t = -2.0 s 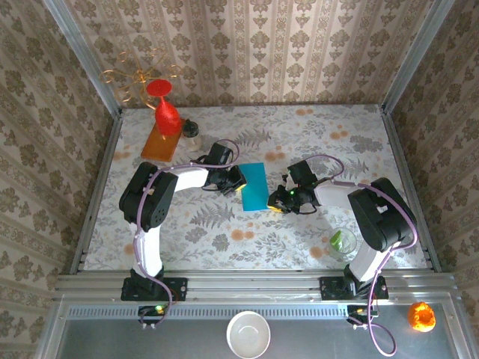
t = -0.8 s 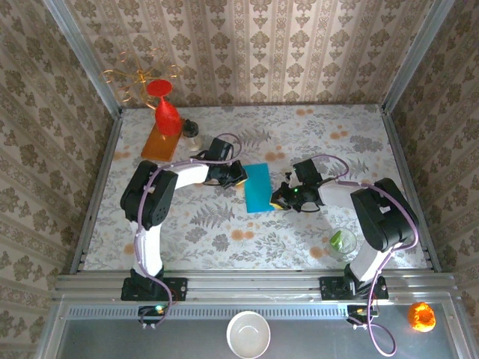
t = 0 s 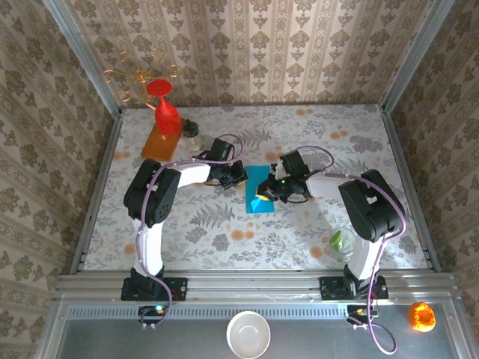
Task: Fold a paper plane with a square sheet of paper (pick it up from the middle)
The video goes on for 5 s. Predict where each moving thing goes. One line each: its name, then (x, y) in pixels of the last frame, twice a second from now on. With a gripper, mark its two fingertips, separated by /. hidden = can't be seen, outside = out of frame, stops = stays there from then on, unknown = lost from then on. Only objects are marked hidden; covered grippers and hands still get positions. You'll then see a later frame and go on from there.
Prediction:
robot's left gripper: (246, 180)/(247, 179) (247, 180)/(247, 180) (247, 180)/(248, 180) (247, 180)/(248, 180) (247, 180)/(248, 180) (247, 180)/(248, 180) (241, 182)/(243, 181) (231, 188)/(236, 185) (251, 187)/(251, 187) (251, 190)/(252, 190) (251, 191)/(251, 191)

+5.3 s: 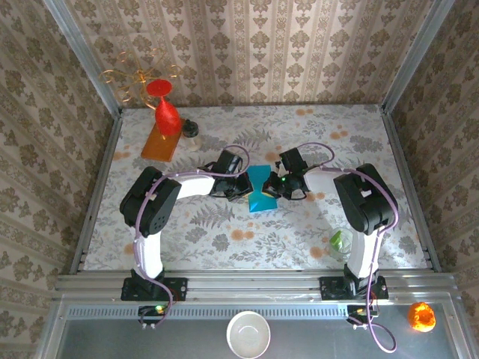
robot's left gripper: (251, 191)/(251, 191) (253, 193)/(254, 193) (261, 201)/(261, 201) (262, 201)/(262, 200) (259, 202)/(260, 202) (258, 205)/(259, 204) (251, 213)/(251, 213) (251, 206)/(251, 206) stops

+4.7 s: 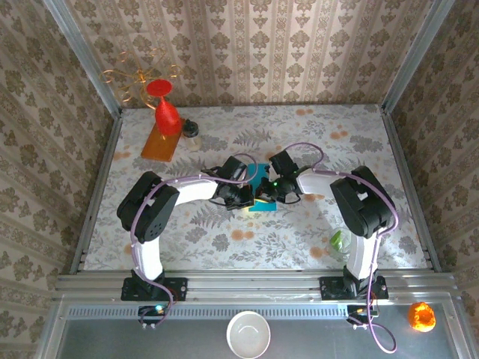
robot's left gripper: (252, 205)/(252, 205) (251, 206)/(252, 205) (252, 205)/(252, 205) (249, 192)/(253, 191) (251, 191)/(255, 190) (251, 191)/(254, 189) (251, 191)/(253, 190) (252, 185)/(255, 184) (251, 187)/(254, 185) (248, 189)/(251, 187) (248, 188)/(251, 187)
robot's right gripper: (257, 197)/(258, 197) (265, 192)/(265, 192) (281, 180)/(282, 181) (278, 186)/(282, 190) (268, 191)/(272, 194) (267, 189)/(270, 192) (265, 187)/(269, 189) (269, 188)/(274, 192) (268, 187)/(273, 190) (267, 187)/(273, 191) (262, 185)/(266, 189)

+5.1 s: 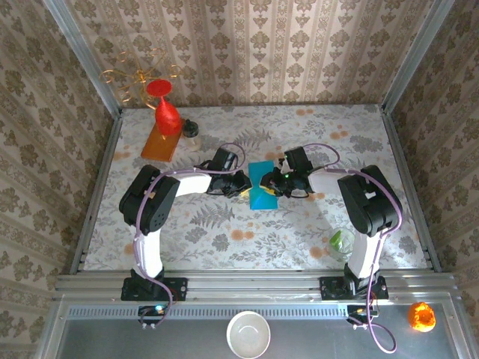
blue folded paper: (263, 185) (263, 184) (258, 166) (254, 152) (254, 151) (255, 151) (256, 152) (251, 163) (242, 179) stops
robot's left gripper: (248, 188)/(251, 187) (245, 189)/(249, 187) (229, 180)/(240, 170) (241, 172)/(249, 162) (245, 166)/(250, 159) (249, 162)/(250, 159) (248, 166)/(249, 165) (242, 166)/(242, 166) (237, 181)/(239, 182) (237, 183)/(251, 182) (203, 199)/(223, 189)
robot's right gripper: (261, 185)/(265, 188) (259, 188)/(260, 189) (258, 164)/(258, 164) (252, 154)/(252, 154) (253, 153)/(254, 153) (256, 151)/(256, 153) (274, 152)/(278, 158) (293, 155)/(299, 161) (298, 164)/(304, 170) (299, 166)/(306, 171) (245, 189)/(252, 190)

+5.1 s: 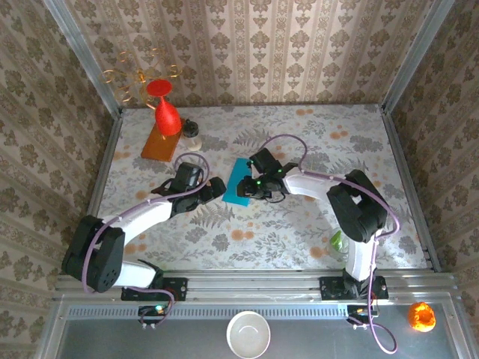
blue folded paper: (242, 182) (247, 185) (259, 188) (261, 189) stops
robot's left gripper: (200, 199)/(221, 188) (201, 199)/(221, 187) (223, 196)/(243, 188) (240, 199)/(251, 193) (244, 202)/(251, 198) (246, 202)/(254, 198) (249, 202)/(257, 199) (236, 199)/(245, 195) (217, 196)/(227, 188) stops
robot's right gripper: (241, 192)/(248, 193) (244, 201)/(251, 200) (266, 192)/(272, 193) (266, 192)/(271, 194) (268, 193)/(272, 194) (268, 193)/(272, 194) (268, 193)/(272, 194) (267, 192)/(273, 194) (254, 204)/(267, 199) (254, 210)/(268, 201) (258, 208)/(269, 202)

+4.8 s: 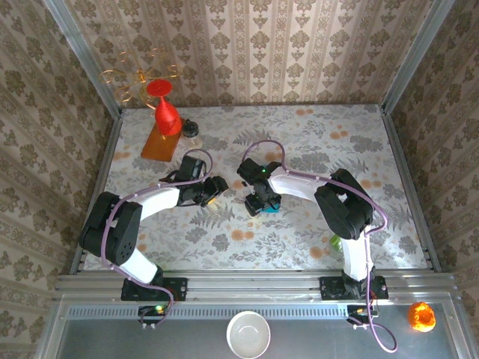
blue folded paper: (264, 189) (264, 188) (264, 188) (263, 188) (264, 188) (261, 188) (256, 186) (251, 185) (251, 185) (247, 187) (242, 190)
robot's left gripper: (215, 197)/(226, 188) (226, 196)/(236, 187) (247, 191)/(256, 183) (251, 192)/(257, 186) (252, 192)/(255, 189) (251, 190)/(251, 190) (242, 187)/(242, 187) (241, 188)/(241, 188) (241, 188)/(241, 188) (241, 188)/(241, 188) (226, 183)/(231, 178)
robot's right gripper: (257, 209)/(269, 202) (260, 206)/(269, 202) (257, 205)/(265, 203) (252, 205)/(263, 203) (253, 203)/(264, 203) (258, 193)/(270, 192) (248, 201)/(260, 192) (241, 209)/(249, 196) (247, 202)/(253, 194) (247, 199)/(250, 195) (243, 205)/(244, 205)

